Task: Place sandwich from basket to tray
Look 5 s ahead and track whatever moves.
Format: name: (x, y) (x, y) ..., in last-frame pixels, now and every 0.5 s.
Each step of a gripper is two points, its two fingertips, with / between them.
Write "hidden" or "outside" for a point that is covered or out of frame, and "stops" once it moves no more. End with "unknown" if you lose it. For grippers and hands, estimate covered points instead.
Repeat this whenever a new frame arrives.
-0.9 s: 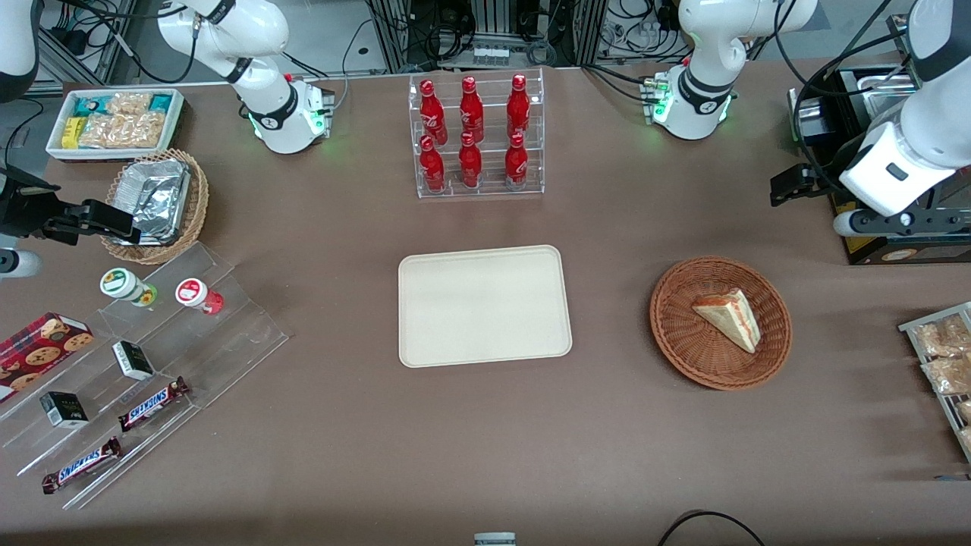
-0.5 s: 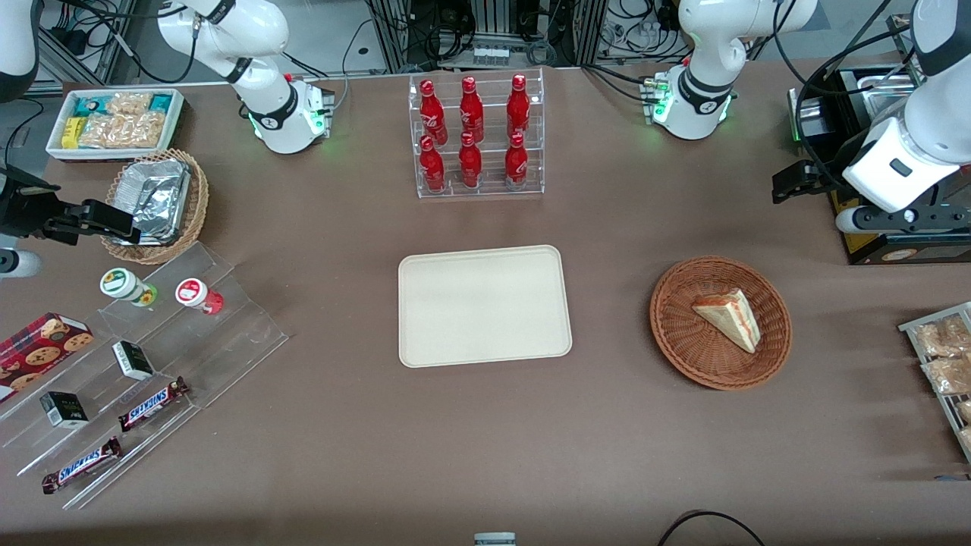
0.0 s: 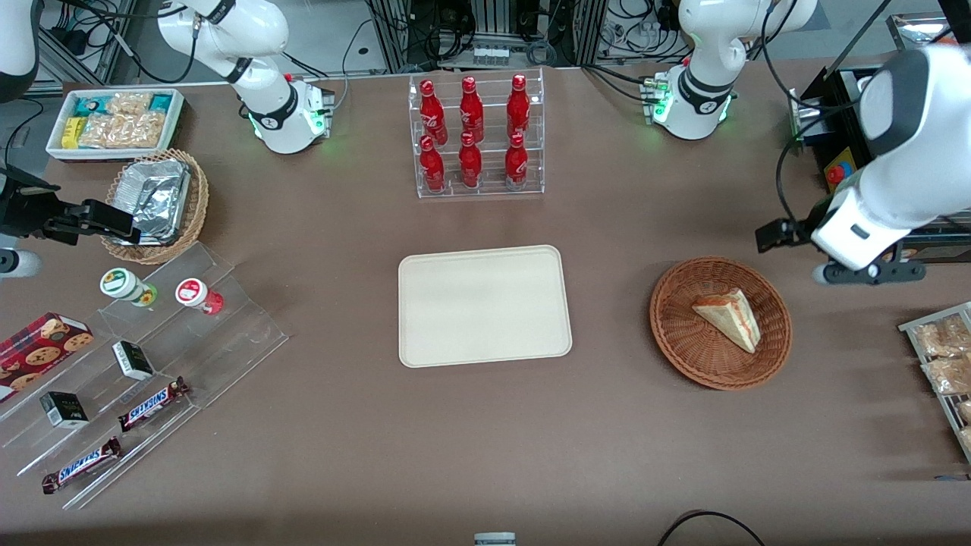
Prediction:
triangular sandwich: (730, 317) (730, 317) (730, 317) (730, 317) (730, 317) (730, 317) (721, 312) (656, 312) (566, 309) (508, 308) (499, 309)
gripper: (762, 247)/(815, 245) (746, 293)/(793, 289) (742, 318)/(773, 291) (738, 318)/(762, 288) (726, 324)/(749, 294) (722, 319)/(735, 302) (730, 305)/(738, 297) (652, 295)/(660, 292) (562, 293)/(570, 292) (508, 294)/(516, 294) (499, 298)/(507, 296)

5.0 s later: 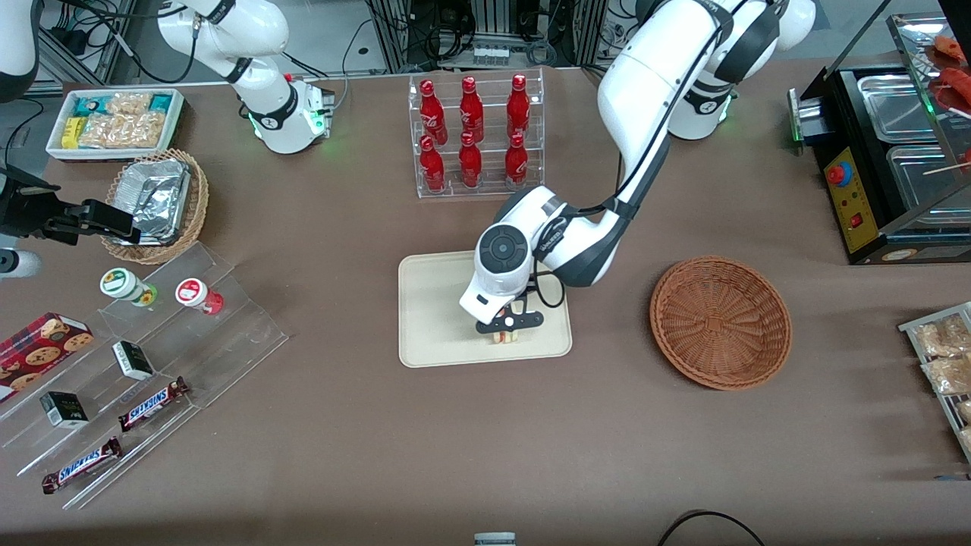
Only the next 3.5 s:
gripper: (499, 298)/(507, 297) (493, 292)/(501, 291) (486, 295)/(507, 292) (473, 296)/(515, 289) (496, 289)/(544, 280) (604, 317)/(654, 303) (695, 292)/(748, 285) (750, 247)/(808, 243)

